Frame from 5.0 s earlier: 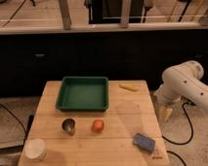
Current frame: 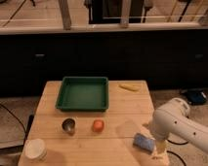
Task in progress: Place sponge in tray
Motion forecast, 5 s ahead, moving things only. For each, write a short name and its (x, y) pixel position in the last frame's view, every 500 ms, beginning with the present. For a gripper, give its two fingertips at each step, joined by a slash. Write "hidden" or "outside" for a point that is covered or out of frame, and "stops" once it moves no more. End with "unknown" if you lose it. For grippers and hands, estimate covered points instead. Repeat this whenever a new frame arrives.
robot's right gripper: (160, 153)/(145, 128) (158, 155)/(142, 131) (157, 156)/(141, 132) (156, 156)/(140, 133) (155, 157)/(139, 134) (155, 158)/(139, 135) stops

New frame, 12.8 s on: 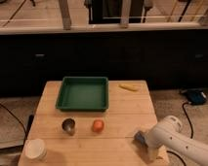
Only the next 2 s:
robot's right gripper: (151, 158)/(141, 134) (151, 158)/(141, 134) (150, 158)/(141, 134) (148, 155)/(140, 137) (143, 147)/(141, 143)

